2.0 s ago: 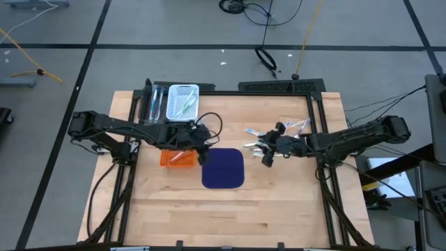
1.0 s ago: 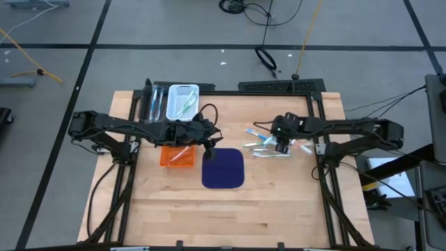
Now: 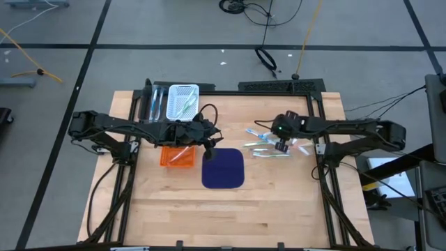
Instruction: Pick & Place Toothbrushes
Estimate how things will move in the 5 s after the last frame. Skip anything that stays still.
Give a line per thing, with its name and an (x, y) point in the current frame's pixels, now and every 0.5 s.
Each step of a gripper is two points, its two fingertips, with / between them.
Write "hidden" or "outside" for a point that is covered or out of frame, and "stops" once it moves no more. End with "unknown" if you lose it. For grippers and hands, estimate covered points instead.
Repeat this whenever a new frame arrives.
light blue wrapped toothbrush: (276, 135) (277, 130) (277, 131) (274, 135) (265, 137) (264, 137) (268, 140) (265, 141) (261, 141) (256, 138) (232, 129)
pink wrapped toothbrush: (283, 146) (280, 148) (280, 148) (280, 148) (280, 148) (280, 148) (280, 148) (279, 148) (272, 149) stops
robot's left gripper: (221, 131)/(223, 138) (221, 131)/(223, 138) (239, 134)/(241, 142) (253, 137)/(254, 144) (262, 134)/(264, 142) (261, 137)/(262, 143) (259, 134)/(261, 139) (260, 131)/(263, 141) (261, 135)/(261, 137) (260, 132)/(260, 134) (240, 123)/(240, 125)
robot's right gripper: (278, 131)/(278, 131) (274, 130)/(274, 130) (270, 128)/(270, 128) (265, 132)/(265, 132) (261, 137)/(261, 137) (260, 137)/(260, 137) (267, 136)/(267, 136) (262, 138)/(262, 138) (260, 139)/(260, 139) (262, 144)/(263, 139) (263, 146)/(265, 139)

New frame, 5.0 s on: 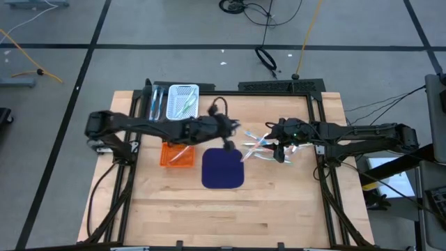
light blue wrapped toothbrush: (232, 129) (183, 106) (163, 104) (155, 104) (155, 106) (155, 107) (155, 107) (156, 107) stops
robot's left gripper: (240, 123)/(240, 125) (193, 99)/(194, 100) (165, 84)/(166, 84) (158, 85)/(159, 86) (156, 87)/(157, 87) (155, 91)/(157, 91) (152, 91)/(158, 92) (157, 90)/(165, 93) (188, 99)/(193, 106) (204, 117)/(206, 126) (208, 125)/(210, 134)
robot's right gripper: (263, 146)/(265, 139) (263, 146)/(264, 139) (263, 145)/(264, 139) (263, 145)/(264, 139) (263, 145)/(264, 139) (263, 145)/(264, 139) (263, 145)/(264, 139) (263, 146)/(264, 139) (265, 147)/(267, 140) (277, 151)/(278, 145) (278, 154)/(280, 147)

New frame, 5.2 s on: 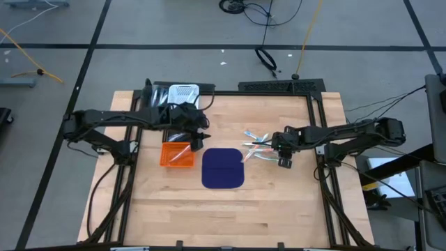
pink wrapped toothbrush: (268, 149) (265, 148) (254, 139) (249, 138) (245, 139) (245, 139) (240, 137) (225, 138) (205, 143) (185, 147) (177, 150)
orange and white toothbrush: (254, 147) (254, 147) (244, 144) (241, 144) stops
blue and white toothbrush: (261, 140) (261, 140) (258, 140) (254, 142) (251, 144) (251, 146) (252, 153) stops
robot's left gripper: (209, 127)/(210, 136) (212, 127)/(214, 135) (219, 127)/(221, 136) (231, 128)/(232, 138) (243, 132)/(244, 142) (245, 136)/(245, 139) (245, 137)/(245, 137) (229, 136)/(229, 136) (199, 135)/(199, 135) (183, 138)/(183, 138) (175, 141)/(175, 141)
robot's right gripper: (279, 153)/(280, 147) (279, 151)/(279, 151) (265, 145)/(265, 145) (254, 143)/(254, 143) (254, 144)/(254, 144) (254, 144)/(254, 144) (256, 149)/(257, 145) stops

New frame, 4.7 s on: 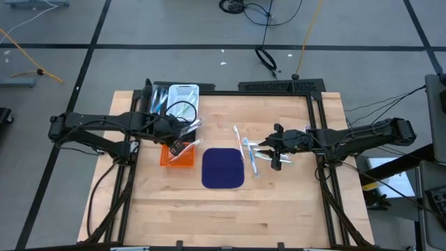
mint green wrapped toothbrush: (273, 159) (273, 159) (273, 159) (273, 159) (273, 159) (273, 159) (273, 159) (272, 158) (265, 151) (258, 144) (249, 134)
robot's left gripper: (177, 138)/(177, 139) (175, 143)/(175, 143) (178, 145)/(178, 145) (177, 144)/(179, 147) (185, 142)/(190, 148) (216, 136)/(218, 142) (221, 133)/(222, 140) (221, 133)/(222, 140) (220, 132)/(222, 139) (221, 131)/(223, 138) (236, 127)/(237, 135)
robot's right gripper: (258, 151)/(259, 146) (258, 151)/(259, 146) (259, 152)/(260, 147) (257, 152)/(258, 147) (258, 152)/(258, 147) (265, 155)/(266, 151) (278, 164)/(280, 160) (283, 164)/(284, 160) (283, 163)/(284, 162) (273, 153)/(273, 152) (256, 139)/(256, 138)

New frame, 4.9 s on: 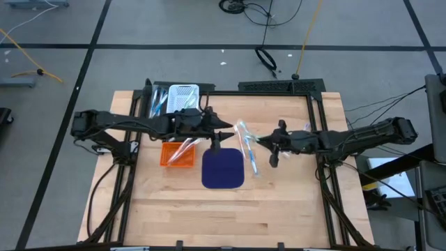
mint green wrapped toothbrush: (249, 135) (249, 131) (248, 131) (238, 126) (229, 121) (187, 101) stops
robot's left gripper: (232, 127)/(234, 134) (249, 129)/(250, 137) (250, 130)/(251, 134) (250, 133)/(250, 133) (232, 119)/(232, 119) (195, 94)/(195, 94) (179, 91)/(180, 91) (182, 97)/(182, 97) (180, 96)/(185, 99) (183, 96)/(191, 101) (213, 110)/(217, 117)

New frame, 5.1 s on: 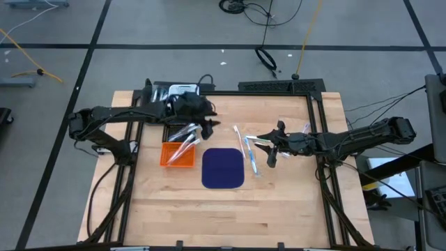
pale lilac wrapped toothbrush: (272, 149) (272, 149) (272, 149) (272, 149) (266, 146) (254, 136) (246, 129) (241, 128) (238, 130) (237, 134) (236, 137)
robot's left gripper: (217, 114)/(220, 122) (221, 128)/(223, 137) (221, 128)/(223, 137) (221, 127)/(224, 136) (221, 127)/(224, 136) (223, 126)/(225, 135) (233, 122)/(235, 132) (235, 119)/(237, 129) (236, 125)/(236, 126) (236, 128)/(236, 128) (227, 130)/(227, 131)
robot's right gripper: (255, 144)/(257, 138) (271, 151)/(274, 145) (279, 154)/(282, 149) (281, 152)/(281, 152) (276, 152)/(276, 151) (262, 141)/(262, 141) (256, 132)/(256, 132) (250, 134)/(250, 134) (249, 134)/(249, 134) (249, 138)/(249, 137) (248, 144)/(250, 137)

